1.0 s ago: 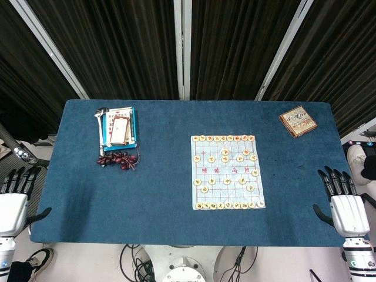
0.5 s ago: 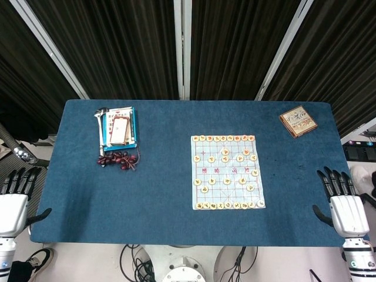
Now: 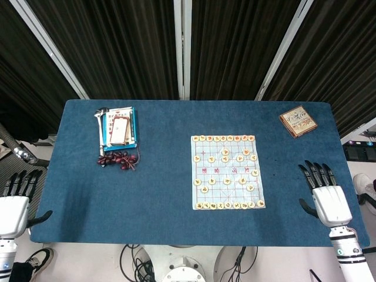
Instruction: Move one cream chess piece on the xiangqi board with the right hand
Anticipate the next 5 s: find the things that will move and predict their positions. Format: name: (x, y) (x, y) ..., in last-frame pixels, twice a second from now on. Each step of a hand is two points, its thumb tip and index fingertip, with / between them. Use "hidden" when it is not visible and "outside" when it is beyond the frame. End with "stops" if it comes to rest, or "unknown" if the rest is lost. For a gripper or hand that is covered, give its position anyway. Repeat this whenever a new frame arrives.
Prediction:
cream xiangqi piece: (250, 188) (250, 188) (250, 188) (250, 188) (250, 188) (250, 188) (250, 188) (250, 188) (250, 188) (250, 187) (241, 184)
left robot hand: (52, 211)/(41, 171) (51, 213)/(40, 173) (50, 214)/(39, 173) (49, 214)/(38, 174) (48, 215)/(36, 175) stops
right robot hand: (300, 199)/(299, 165) (273, 191)/(267, 159) (261, 189)/(254, 160) (256, 193)/(250, 173) (255, 194)/(249, 178) (252, 192)/(249, 181) (253, 192)/(251, 183) (252, 192)/(251, 183) (252, 191)/(249, 183) (251, 190)/(249, 182) (242, 188)/(239, 179)

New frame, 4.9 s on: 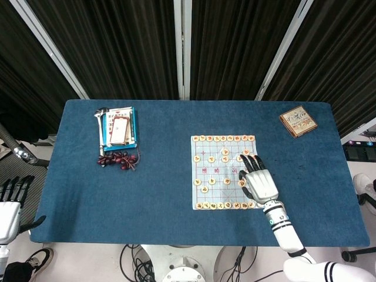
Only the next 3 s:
cream xiangqi piece: (242, 184) (234, 186) (228, 187) stops
right robot hand: (243, 187)/(240, 179) (236, 189)/(232, 181) (230, 190)/(226, 182) (229, 191)/(225, 183) (230, 192)/(224, 182) (256, 187)/(251, 168) (297, 202)/(299, 172)

